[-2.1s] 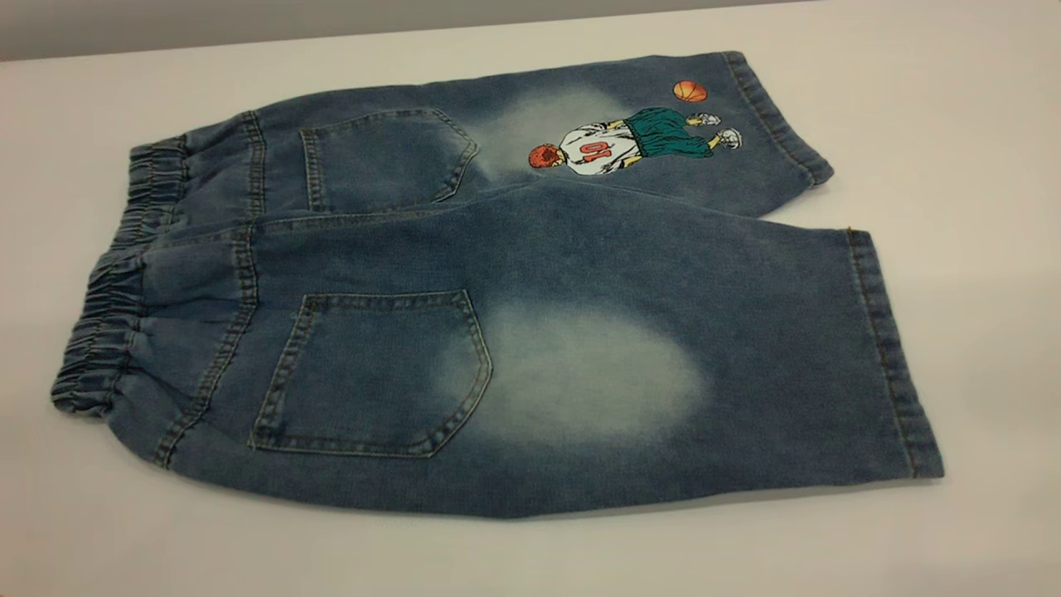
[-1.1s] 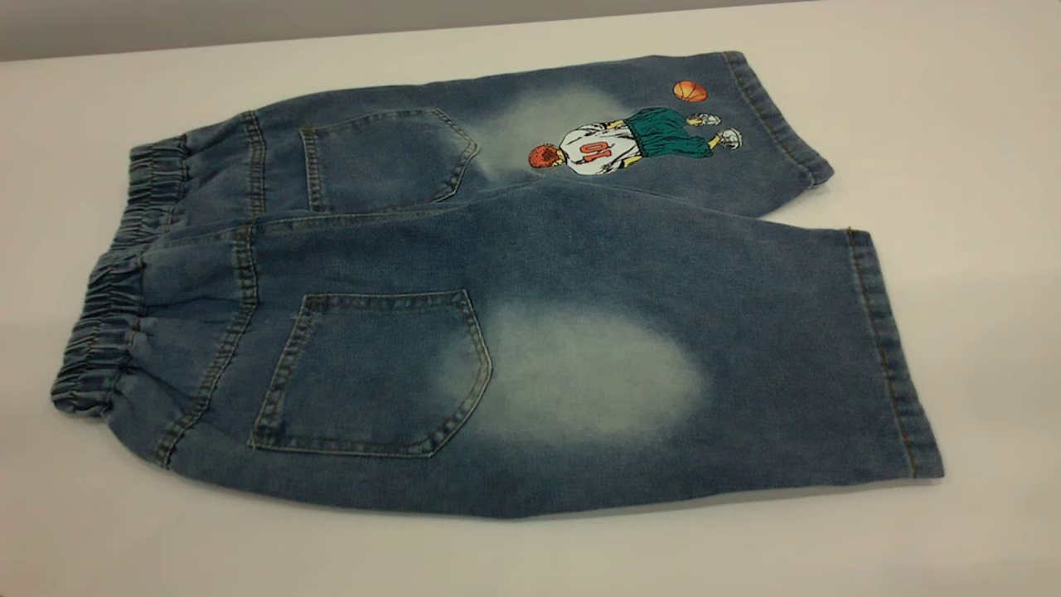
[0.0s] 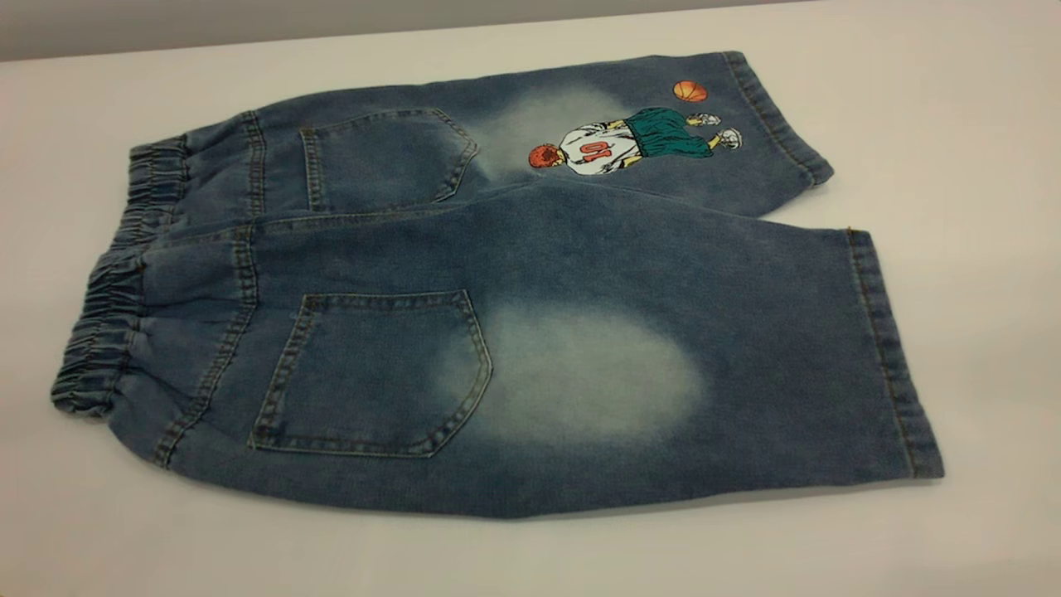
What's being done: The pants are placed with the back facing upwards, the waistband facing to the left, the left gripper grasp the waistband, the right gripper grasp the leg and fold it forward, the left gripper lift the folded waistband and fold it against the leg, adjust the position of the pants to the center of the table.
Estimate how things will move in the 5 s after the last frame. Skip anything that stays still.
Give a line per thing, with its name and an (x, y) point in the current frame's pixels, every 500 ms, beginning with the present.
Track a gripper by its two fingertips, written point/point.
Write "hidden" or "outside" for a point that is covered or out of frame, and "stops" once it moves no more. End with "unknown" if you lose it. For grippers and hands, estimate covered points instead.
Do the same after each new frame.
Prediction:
robot's right gripper: outside outside outside (877, 145)/(929, 207) (924, 336)/(991, 382) (903, 383)/(969, 429) (873, 474)/(937, 524) (852, 433)/(906, 478) (836, 368)/(883, 406) (844, 386)/(865, 404) (857, 398)/(858, 398)

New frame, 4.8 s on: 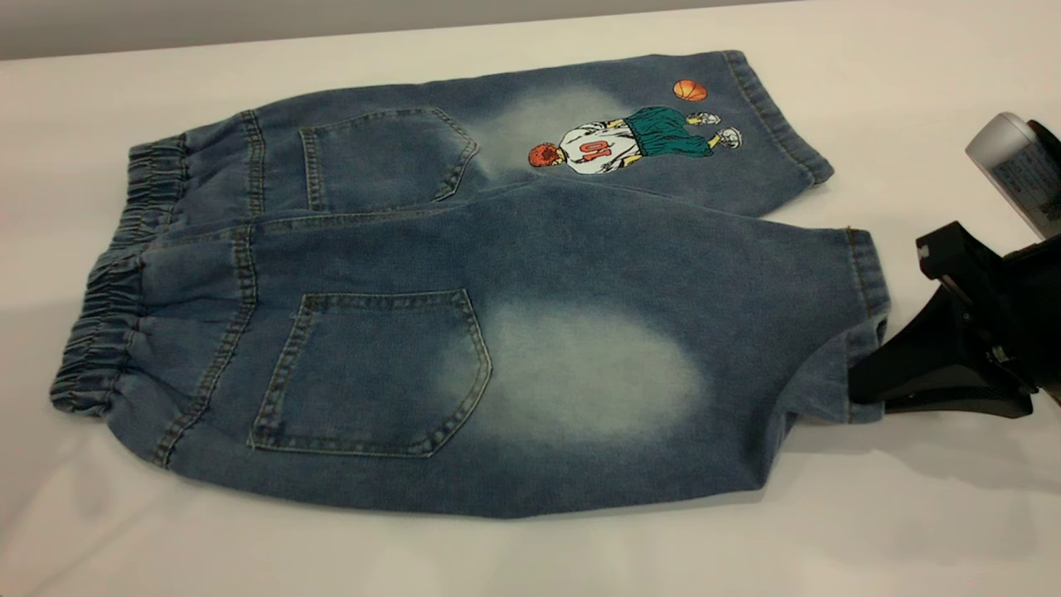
robot's left gripper: outside outside/(19, 203) outside/(80, 325) (21, 383)/(104, 365) (28, 376)/(110, 356) (44, 406)/(124, 387) (67, 405)/(113, 393) (79, 407)/(100, 401) (34, 281)/(45, 278) (31, 271)/(42, 268) (31, 271)/(42, 268)
robot's right gripper: (856, 397)/(857, 398) (856, 400)/(857, 401) (855, 400)/(856, 401) (855, 400)/(856, 401) (854, 400)/(856, 401) (854, 399)/(856, 401) (854, 399)/(855, 400) (846, 390)/(847, 391) (843, 303)/(844, 305) (871, 359)/(882, 367) (846, 485)/(886, 517)

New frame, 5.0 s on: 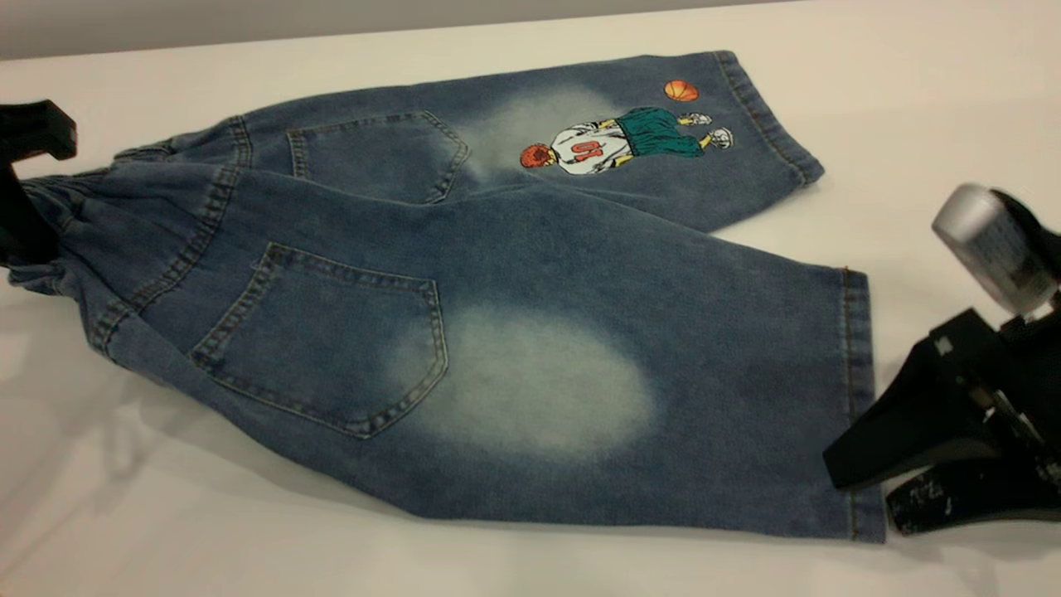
robot's left gripper: (31, 271)/(42, 267) (31, 272)/(42, 269) (31, 273)/(42, 270) (32, 259)/(43, 256) (37, 192)/(48, 189) (37, 188)/(48, 185) (54, 187)/(65, 184) stops
robot's right gripper: (845, 490)/(886, 521) (807, 476)/(842, 520) (793, 445)/(813, 477) (803, 430)/(804, 431) (796, 306)/(797, 307) (828, 424)/(847, 445) (829, 495)/(871, 521) (792, 512)/(829, 546) (752, 447)/(780, 493) (766, 477)/(766, 478) (736, 386)/(736, 387)

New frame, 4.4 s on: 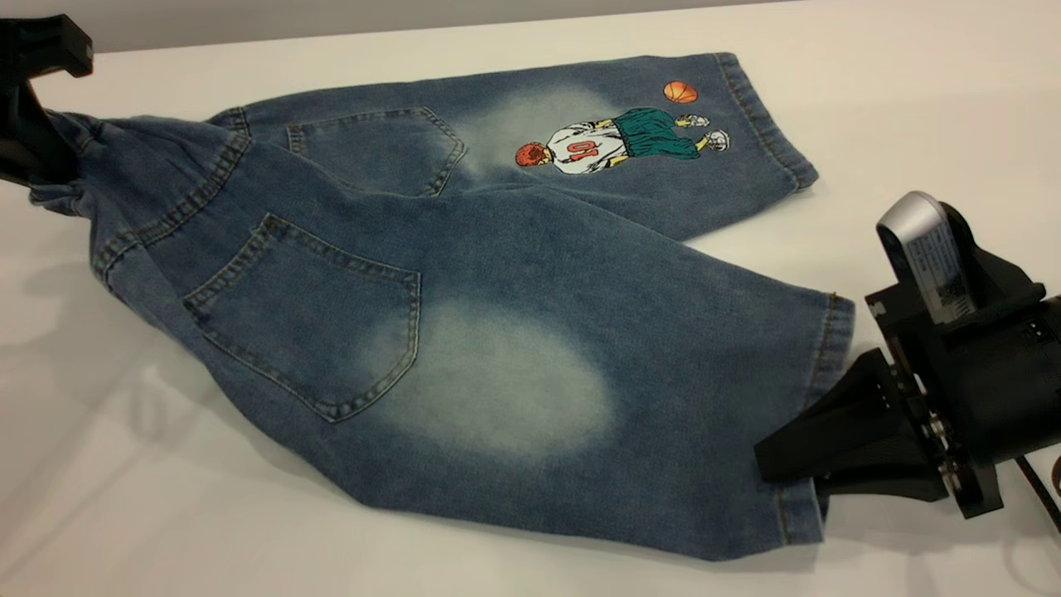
robot's left gripper: (54, 189)/(65, 186) (55, 181)/(66, 178) (61, 164)/(71, 161) (62, 153)/(72, 150) (62, 158)/(72, 155) stops
robot's right gripper: (767, 479)/(768, 482) (741, 408)/(742, 409) (722, 298)/(723, 299) (737, 286)/(738, 288) (717, 189)/(731, 231) (776, 234)/(807, 265) (874, 408)/(924, 427) (819, 472)/(861, 500) (800, 521)/(841, 554) (792, 580)/outside (784, 590)/outside

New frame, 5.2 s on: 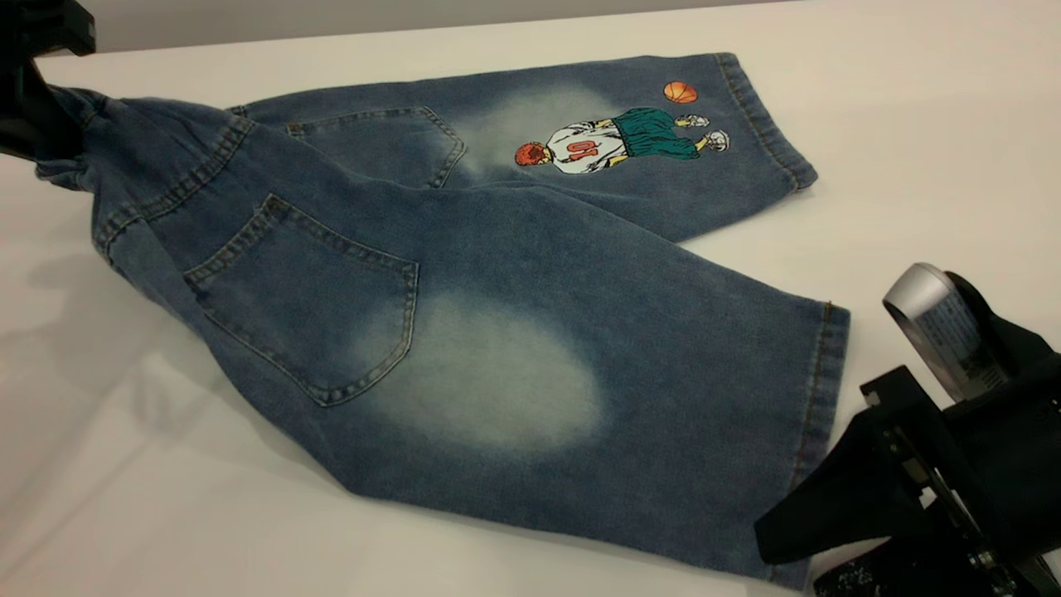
blue denim pants: (474, 289) (472, 286) (469, 284) (465, 280) (462, 273) (458, 257) (453, 223) (464, 166) (461, 149) (457, 132) (453, 111)
robot's left gripper: (61, 162)/(72, 159) (61, 161)/(72, 158) (61, 163)/(72, 160) (61, 163)/(72, 160) (61, 163)/(72, 160) (62, 162)/(72, 159) (70, 129)/(80, 125) (123, 50)/(133, 47) (146, 30)/(156, 27) (196, 78)/(205, 76) (196, 40)/(204, 38)
robot's right gripper: (774, 568)/outside outside (729, 527)/(762, 567) (709, 467)/(738, 501) (724, 484)/(725, 485) (736, 386)/(737, 387) (727, 274)/(728, 275) (773, 123)/(774, 123) (778, 12)/(779, 13) outside outside

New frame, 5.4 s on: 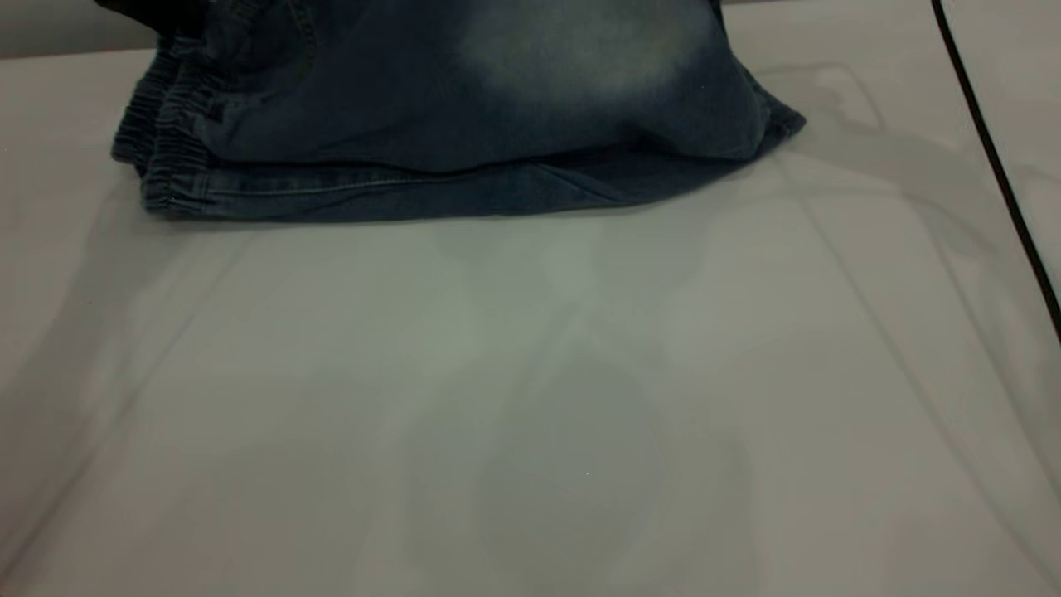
blue denim pants: (454, 103) (460, 114) (474, 144) (477, 155) stops
robot's left gripper: (195, 33)/(203, 31) (188, 69)/(197, 68) (185, 72)/(195, 72) (171, 54)/(220, 52) (80, 23)/(149, 26) (3, 73)/(68, 62) (133, 132)/(183, 109) (107, 152)/(161, 137) (153, 135)/(202, 116) (173, 132)/(195, 123) (187, 127)/(194, 124)
robot's right gripper: outside (756, 46)/(757, 46) (782, 80)/(799, 80) (763, 56)/(815, 56) (730, 56)/(782, 56) (701, 68)/(753, 69) (699, 70)/(751, 71) (699, 69)/(751, 71) (697, 67)/(749, 70) (635, 61)/(682, 66) (558, 111)/(604, 98)

